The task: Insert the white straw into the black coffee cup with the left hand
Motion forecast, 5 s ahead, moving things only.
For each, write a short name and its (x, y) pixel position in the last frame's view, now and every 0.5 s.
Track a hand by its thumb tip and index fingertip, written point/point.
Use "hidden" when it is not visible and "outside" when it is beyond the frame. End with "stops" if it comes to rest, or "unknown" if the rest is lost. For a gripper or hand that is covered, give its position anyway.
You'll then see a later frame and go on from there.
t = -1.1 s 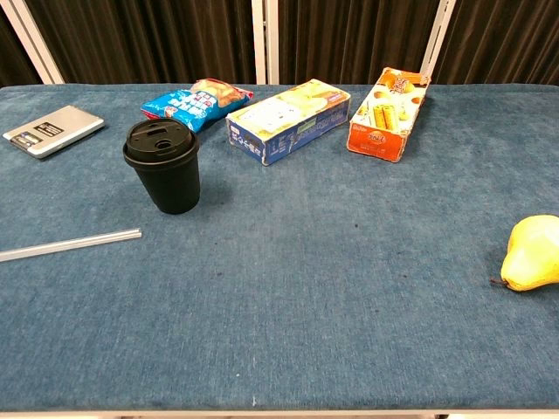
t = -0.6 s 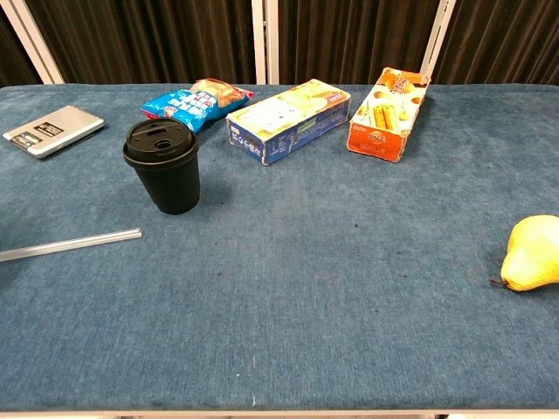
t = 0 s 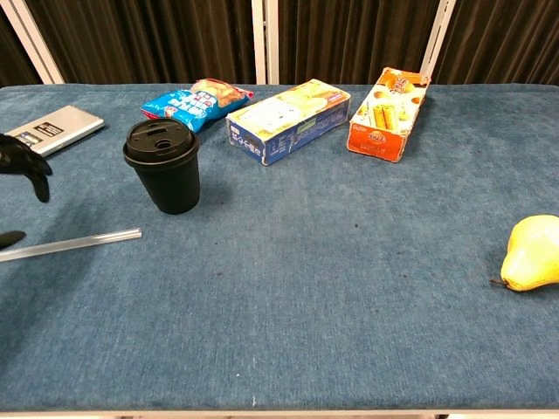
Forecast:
translucent white straw: (68, 245) (68, 245) (68, 245) (65, 244) (25, 163) (79, 15) (148, 38) (153, 56) (151, 69) (155, 81) (162, 118)
left robot hand: (24, 234)/(45, 201) (70, 252)/(79, 227) (70, 253)/(74, 238) (67, 251)/(68, 240) (24, 173)/(24, 157) (70, 0)/(82, 0) (148, 17)/(163, 10) (156, 44)/(169, 33) (154, 64)/(169, 51) (159, 91)/(173, 75) (151, 95)/(170, 68)

